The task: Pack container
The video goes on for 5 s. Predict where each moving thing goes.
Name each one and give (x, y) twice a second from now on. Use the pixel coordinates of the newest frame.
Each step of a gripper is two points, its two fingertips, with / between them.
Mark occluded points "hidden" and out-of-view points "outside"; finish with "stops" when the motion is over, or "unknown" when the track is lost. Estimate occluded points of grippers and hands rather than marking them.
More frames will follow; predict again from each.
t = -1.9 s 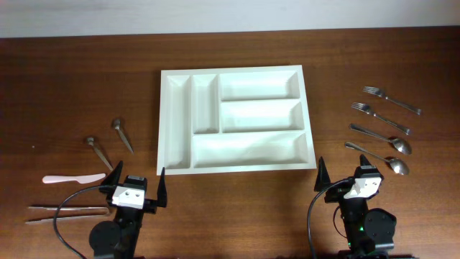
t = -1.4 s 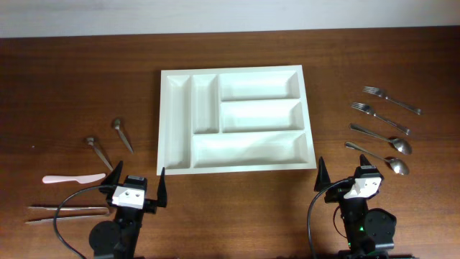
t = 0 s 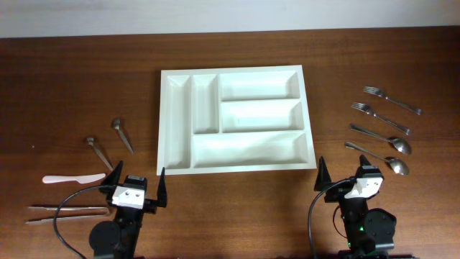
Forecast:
robot's right gripper: (322, 158)/(359, 157) (339, 161)/(381, 162) (328, 140)/(370, 142) (379, 144)/(402, 181) (400, 148)/(402, 185) (385, 146)/(383, 176) (386, 147)/(386, 176) (378, 146)/(381, 176) (378, 146)/(376, 175) (378, 146)/(375, 175) (374, 149)/(372, 178)

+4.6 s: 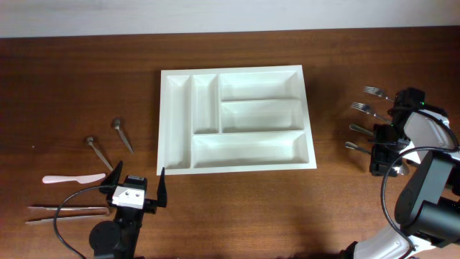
robot's right gripper: (378, 145)/(375, 175) (374, 149)/(372, 177) (374, 149)/(372, 177) (374, 149)/(372, 177) (374, 146)/(372, 175) (373, 145)/(373, 173) (370, 153)/(370, 167) (370, 157)/(370, 164) (374, 166)/(374, 167) (378, 170)/(378, 171) (382, 148)/(382, 148)

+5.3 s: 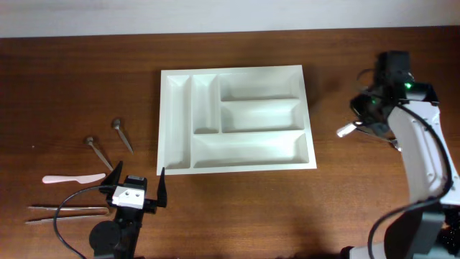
large metal spoon: (367, 121) (325, 94) (257, 126) (259, 122) (262, 118) stops
robot's right gripper: (362, 113)/(362, 113) (302, 92)/(302, 92) (290, 99)/(291, 100) (284, 101)/(299, 113) (355, 94)/(366, 127) (374, 107)/(378, 139) (375, 118)/(375, 148) (370, 126)/(368, 154) (371, 130)/(369, 152) (370, 135)/(370, 147) (370, 142)/(370, 144)

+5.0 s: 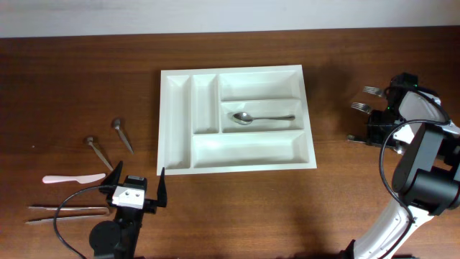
large metal spoon: (381, 144) (382, 144) (371, 103) (298, 97) (279, 100) (267, 122) (271, 122) stops
robot's right gripper: (370, 142)/(370, 144) (372, 143)/(372, 143) (354, 104)/(354, 104) (280, 103)/(280, 104) (264, 103)/(265, 107) (272, 91)/(279, 114) (356, 80)/(362, 111) (390, 88)/(391, 119) (392, 104)/(393, 133) (391, 112)/(393, 140) (386, 112)/(386, 139)

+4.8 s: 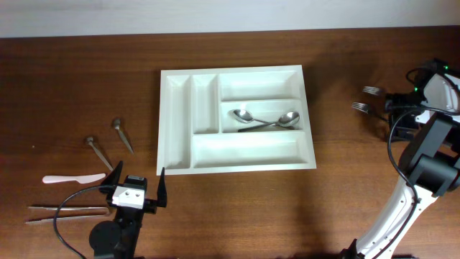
metal fork: (380, 118) (380, 118) (380, 118) (380, 120) (379, 122) (344, 103) (309, 84) (289, 79) (278, 85) (267, 90) (258, 90)
robot's right gripper: (386, 113)/(388, 141) (382, 110)/(382, 137) (379, 114)/(380, 131) (379, 120)/(379, 124) (379, 123)/(379, 123) (376, 99)/(376, 99) (316, 77)/(317, 77) (265, 80)/(265, 80) (268, 79)/(268, 80) (267, 85)/(268, 88) (278, 71)/(283, 93)

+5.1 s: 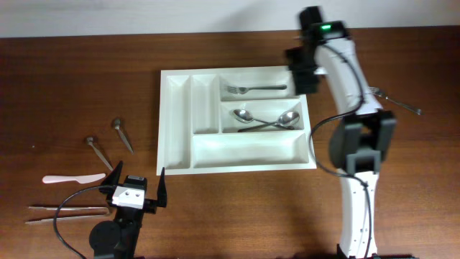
metal fork: (392, 100) (392, 100) (392, 100) (392, 100) (392, 100) (392, 100) (391, 101) (388, 107) (386, 110) (383, 110) (379, 111)
robot's right gripper: (294, 67)/(299, 94) (386, 74)/(391, 102) (392, 74)/(399, 101) (398, 86)/(401, 110) (404, 107)/(407, 129) (404, 101)/(407, 125) (399, 101)/(402, 125) (395, 111)/(398, 133) (389, 107)/(391, 128) (371, 101)/(369, 120) (373, 105)/(371, 117)

